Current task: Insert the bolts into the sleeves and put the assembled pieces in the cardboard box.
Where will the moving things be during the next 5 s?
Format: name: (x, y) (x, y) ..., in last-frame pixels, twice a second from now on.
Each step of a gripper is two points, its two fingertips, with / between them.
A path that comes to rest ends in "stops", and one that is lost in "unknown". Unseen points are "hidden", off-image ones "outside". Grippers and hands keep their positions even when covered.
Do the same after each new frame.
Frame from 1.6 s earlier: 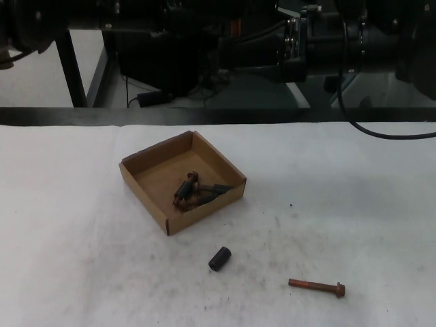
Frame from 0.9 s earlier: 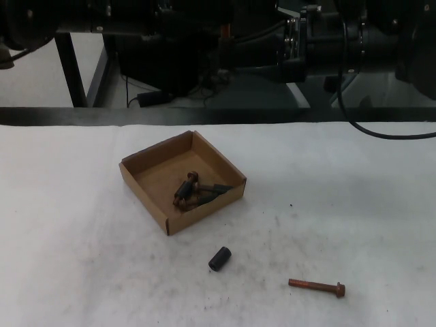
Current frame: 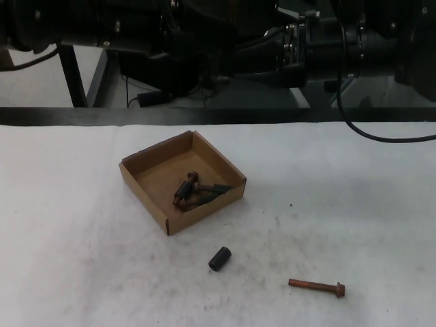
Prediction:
rusty bolt: (226, 38) (227, 59) (226, 85) (217, 117) (188, 147) (188, 173) hidden hidden (189, 171) stops
black sleeve: (227, 61) (227, 61) (225, 77) (216, 111) (187, 140) (184, 164) hidden hidden (187, 165) stops
left gripper: (236, 36)/(233, 29) (242, 26)/(233, 23) (229, 24)/(218, 23) (194, 34)/(186, 35) (187, 61)/(178, 57) (189, 85)/(180, 77) (161, 139)/(149, 122) (156, 201)/(144, 180) (157, 264)/(146, 240) (159, 290)/(152, 262) (162, 299)/(155, 269)
right gripper: (222, 58)/(222, 66) (222, 58)/(222, 67) (220, 73)/(220, 82) (210, 107)/(210, 116) (181, 135)/(182, 144) (177, 159)/(181, 169) (178, 178)/(190, 182) (206, 173)/(233, 167) (238, 162)/(281, 148) (273, 238)/(314, 216) (287, 284)/(330, 264)

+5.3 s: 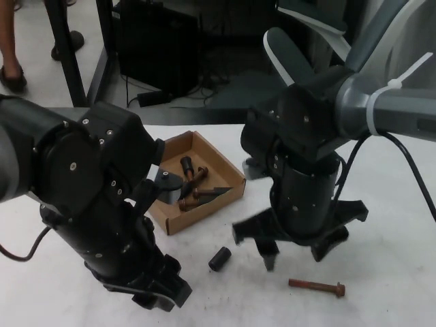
rusty bolt: (317, 287) (317, 287) (317, 287) (317, 287) (317, 287) (317, 284) (316, 277) (314, 270) (312, 266) (311, 263) (309, 260)
left gripper: (159, 303)/(151, 272) (146, 300)/(138, 271) (146, 300)/(138, 271) (153, 308)/(143, 278) (162, 320)/(150, 290) stops
right gripper: (270, 270)/(317, 261) (268, 231)/(317, 248) (292, 269)/(341, 294) (286, 275)/(332, 306) (271, 263)/(314, 294) (284, 267)/(325, 302) (291, 263)/(329, 297) (288, 258)/(330, 288) (289, 261)/(334, 280) (292, 252)/(335, 272) (290, 239)/(330, 266)

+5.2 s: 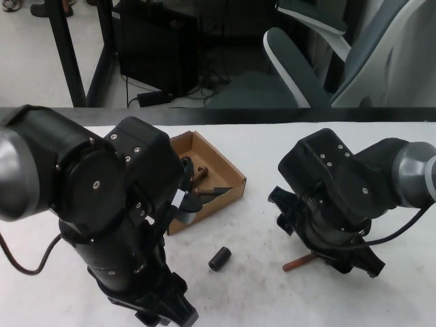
rusty bolt: (308, 258) (308, 258) (308, 258) (308, 258) (308, 258) (306, 257) (303, 255) (301, 253) (309, 255) stops
left gripper: (161, 320)/(149, 290) (161, 320)/(149, 290) (161, 320)/(149, 290) (161, 320)/(149, 290) (161, 320)/(149, 290) (160, 319)/(149, 291) (158, 318)/(149, 292) (175, 320)/(165, 296) (209, 285)/(195, 264) (219, 277)/(203, 257) (224, 279)/(205, 259)
right gripper: (290, 234)/(328, 264) (292, 236)/(329, 267) (294, 240)/(330, 273) (296, 238)/(327, 274) (293, 238)/(323, 275) (293, 242)/(317, 271) (296, 248)/(310, 264) (295, 254)/(307, 258) (304, 259)/(315, 257) (306, 261)/(317, 257) (307, 262)/(318, 258)

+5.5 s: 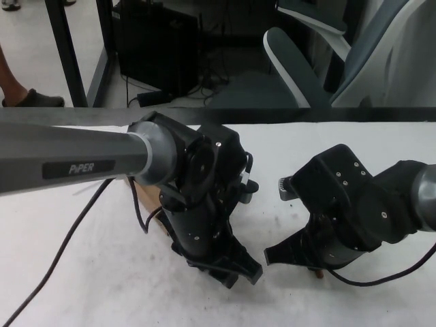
rusty bolt: (311, 256) (311, 256) (311, 256) (312, 255) (303, 177) (294, 98) (286, 48) (281, 42) (275, 38) (268, 40) (261, 41)
black sleeve: hidden (220, 259) (220, 259) (224, 263) (239, 207) (253, 150) (263, 115) (265, 112) (265, 109) (258, 107) (250, 105)
left gripper: (228, 281)/(208, 262) (234, 267)/(213, 251) (231, 270)/(211, 254) (230, 266)/(217, 258) (243, 211)/(234, 202) (256, 156)/(250, 145) (265, 121)/(260, 110) (267, 117)/(263, 106) (267, 114)/(263, 103) (259, 112)/(255, 101) (251, 110)/(248, 99)
right gripper: (307, 262)/(318, 258) (307, 262)/(318, 258) (307, 262)/(318, 258) (308, 261)/(319, 257) (299, 179)/(305, 180) (290, 98)/(292, 103) (282, 47)/(282, 54) (277, 41)/(275, 48) (270, 37)/(269, 44) (264, 39)/(263, 46) (257, 41)/(256, 48)

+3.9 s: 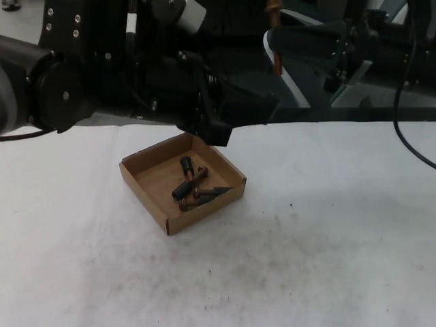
rusty bolt: (276, 37) (269, 39) (263, 41) (258, 43) (260, 46) (257, 56) (260, 95) (286, 163) (310, 199) (334, 235) (339, 242)
black sleeve: (266, 109) (259, 107) (252, 105) (246, 104) (246, 105) (238, 136) (250, 246) (267, 253) stops
left gripper: (268, 114)/(264, 104) (261, 113)/(257, 102) (253, 111)/(249, 100) (247, 110)/(243, 99) (248, 110)/(244, 99) (244, 109)/(240, 98) (233, 159)/(225, 145) (229, 218)/(221, 202) (240, 236)/(236, 219) (251, 253)/(251, 236) (262, 263)/(262, 237)
right gripper: (272, 36)/(270, 44) (265, 38)/(264, 46) (258, 40)/(257, 48) (253, 43)/(253, 50) (255, 46)/(255, 54) (252, 55)/(251, 63) (255, 93)/(254, 100) (280, 159)/(280, 166) (302, 192)/(305, 200) (325, 226)/(329, 234) (330, 233)/(334, 240)

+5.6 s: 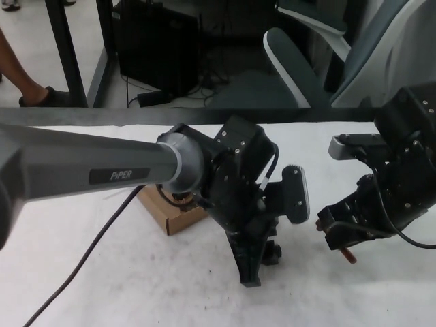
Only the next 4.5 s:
rusty bolt: (337, 243) (337, 243) (308, 213) (279, 130) (261, 34) hidden hidden hidden hidden hidden
black sleeve: (270, 251) (270, 251) (270, 215) (248, 169) (215, 131) hidden hidden hidden hidden hidden
left gripper: (272, 260)/(270, 244) (272, 260)/(271, 244) (272, 223)/(270, 208) (251, 176)/(248, 162) (226, 84)/(222, 75) (235, 3)/(232, 0) outside outside outside outside
right gripper: (328, 235)/(332, 243) (328, 235)/(332, 243) (301, 207)/(304, 214) (274, 126)/(275, 134) (256, 30)/(256, 38) outside outside outside outside outside

